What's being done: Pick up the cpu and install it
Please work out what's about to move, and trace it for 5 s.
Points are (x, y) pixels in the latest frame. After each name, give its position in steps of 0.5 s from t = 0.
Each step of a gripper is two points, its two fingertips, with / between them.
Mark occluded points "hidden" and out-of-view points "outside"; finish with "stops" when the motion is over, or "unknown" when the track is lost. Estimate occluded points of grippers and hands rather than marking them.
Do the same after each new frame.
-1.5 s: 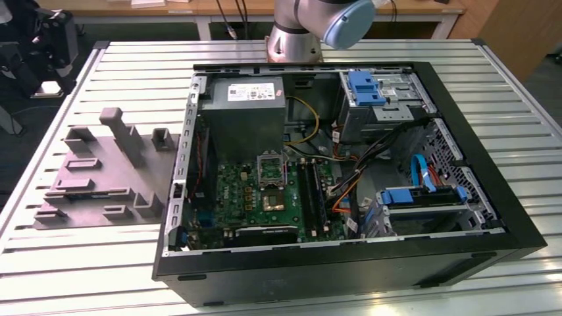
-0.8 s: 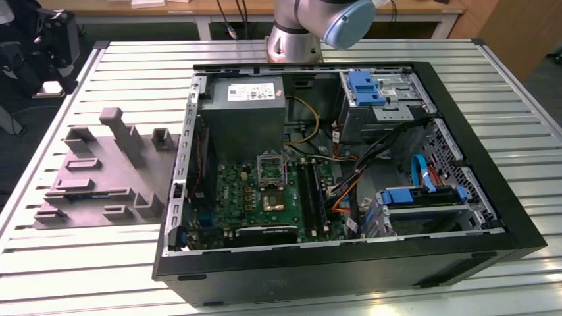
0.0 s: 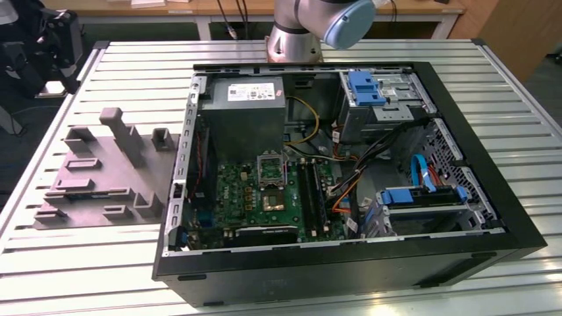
square silver CPU chip: (53, 90) (54, 90) (54, 90) (55, 90) (56, 90) (57, 89) (60, 89) (62, 89) stops
gripper: (73, 97)/(44, 99) (74, 97)/(45, 99) (74, 97)/(46, 99) (75, 97)/(47, 99) (76, 97)/(47, 99) (77, 97)/(49, 99) (79, 97)/(50, 99) (80, 97)/(52, 99) (83, 97)/(54, 98) stops

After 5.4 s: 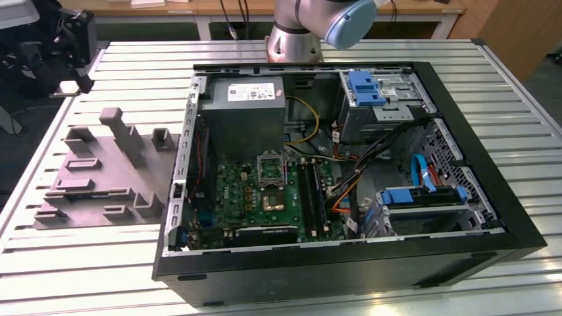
square silver CPU chip: (67, 89) (67, 89) (68, 89) (69, 89) (70, 89) (71, 89) (71, 89) (72, 89) (74, 89) stops
gripper: (86, 96)/(58, 98) (87, 96)/(59, 98) (88, 96)/(60, 98) (89, 96)/(60, 98) (90, 96)/(61, 98) (90, 96)/(62, 98) (91, 96)/(63, 98) (92, 96)/(63, 98) (92, 96)/(64, 98) (94, 96)/(65, 98) (98, 96)/(69, 98)

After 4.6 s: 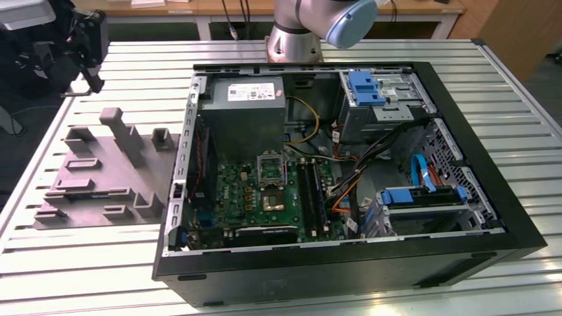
square silver CPU chip: (77, 89) (79, 88) (80, 88) (81, 88) (83, 88) (84, 88) (85, 88) (87, 88) (90, 88) stops
gripper: (96, 96)/(67, 98) (98, 96)/(69, 98) (99, 96)/(70, 98) (99, 96)/(71, 98) (102, 95)/(73, 97) (102, 95)/(74, 97) (104, 95)/(76, 97) (106, 95)/(78, 97) (110, 95)/(81, 97) stops

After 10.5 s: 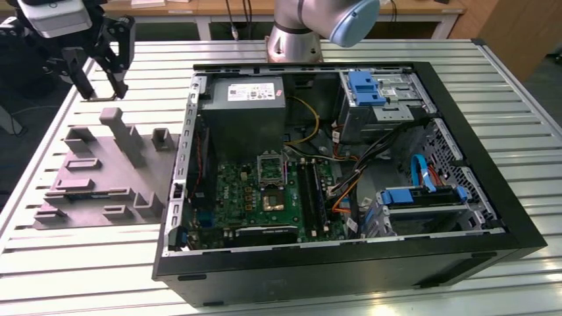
square silver CPU chip: (101, 94) (107, 94) (112, 94) (118, 94) (126, 95) (131, 95) (133, 95) (135, 95) stops
gripper: (121, 100)/(93, 102) (126, 100)/(98, 102) (131, 100)/(103, 102) (137, 100)/(108, 102) (145, 100)/(117, 102) (152, 100)/(124, 102) (153, 100)/(125, 102) (154, 100)/(126, 102) stops

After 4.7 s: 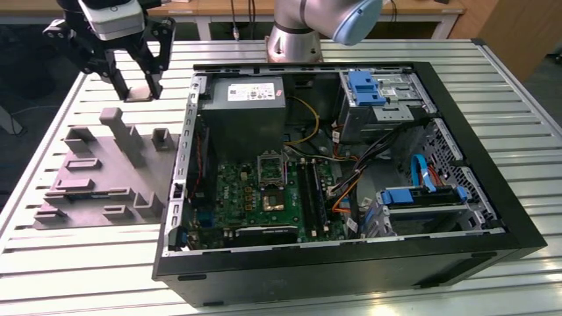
square silver CPU chip: (138, 95) (140, 95) (143, 95) (144, 95) (147, 95) (149, 95) (150, 95) (152, 95) stops
gripper: (156, 100)/(128, 102) (158, 100)/(130, 102) (160, 100)/(132, 102) (162, 100)/(134, 102) (164, 100)/(137, 102) (166, 100)/(138, 102) (168, 100)/(140, 102) (170, 100)/(142, 102) (172, 100)/(144, 102) stops

